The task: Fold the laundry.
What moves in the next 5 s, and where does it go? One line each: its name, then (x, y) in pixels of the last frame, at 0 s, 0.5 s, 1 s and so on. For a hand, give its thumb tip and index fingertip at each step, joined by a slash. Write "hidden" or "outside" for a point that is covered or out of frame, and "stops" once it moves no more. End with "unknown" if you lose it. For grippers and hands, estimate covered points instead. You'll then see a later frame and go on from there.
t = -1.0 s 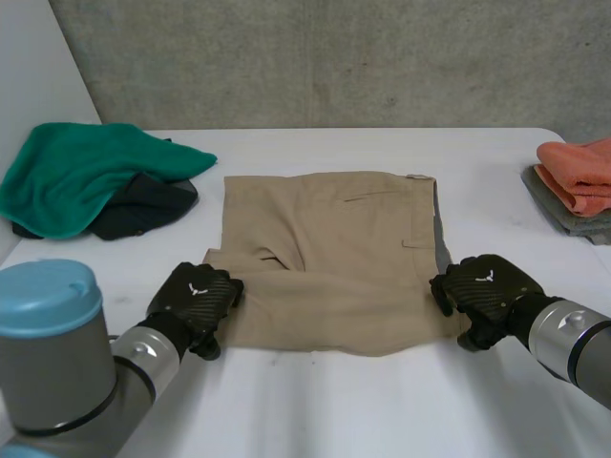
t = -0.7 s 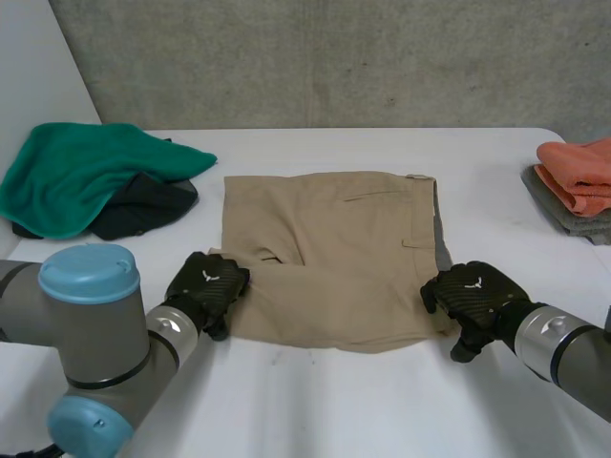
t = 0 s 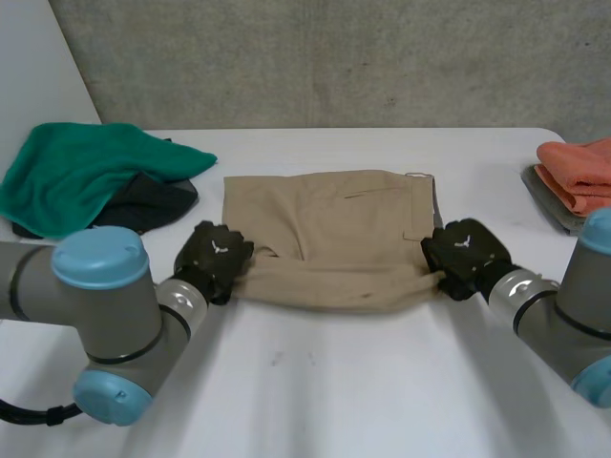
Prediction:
tan shorts: (330, 242) (334, 204) (332, 139) (319, 111) (310, 263) (296, 325) stops
left robot hand: (230, 291)/(248, 265) (203, 174)/(218, 141) (210, 156)/(222, 124) outside (196, 322)/(219, 273) (194, 334)/(234, 247) (242, 264)/(272, 219) (253, 220)/(277, 197) (246, 219)/(277, 187) (275, 228)/(310, 188) (263, 232)/(291, 202)
right robot hand: (443, 284)/(433, 268) (477, 165)/(466, 142) (457, 142)/(446, 114) outside (434, 295)/(418, 272) (457, 344)/(430, 318) (453, 351)/(430, 329) (450, 357)/(429, 335) stops

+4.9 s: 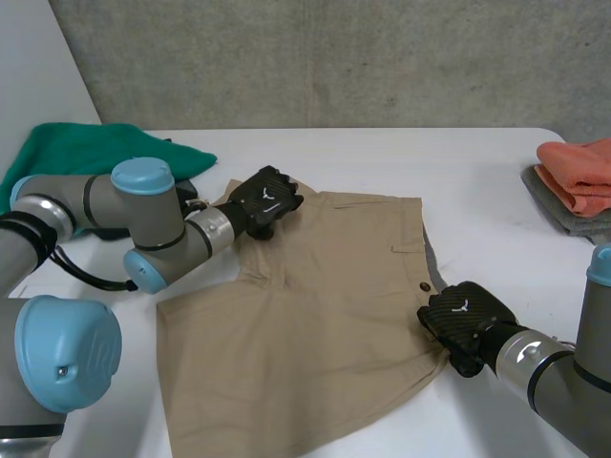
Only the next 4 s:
tan shorts: (294, 326) (293, 318) (292, 314) (290, 304) (289, 297) (304, 261) (316, 229) stops
left robot hand: (270, 234)/(300, 202) (235, 225)/(256, 201) (192, 262)/(211, 238) (193, 314)/(212, 255) (216, 380)/(230, 330) (244, 295)/(255, 266) (252, 176)/(266, 129) (248, 202)/(263, 117) (253, 251)/(266, 160)
right robot hand: (452, 357)/(431, 335) (451, 356)/(431, 334) (451, 357)/(431, 335) (438, 317)/(430, 298) (432, 295)/(428, 277) (422, 240)/(414, 217) (413, 195)/(401, 144) (416, 230)/(404, 164) (419, 274)/(408, 231)

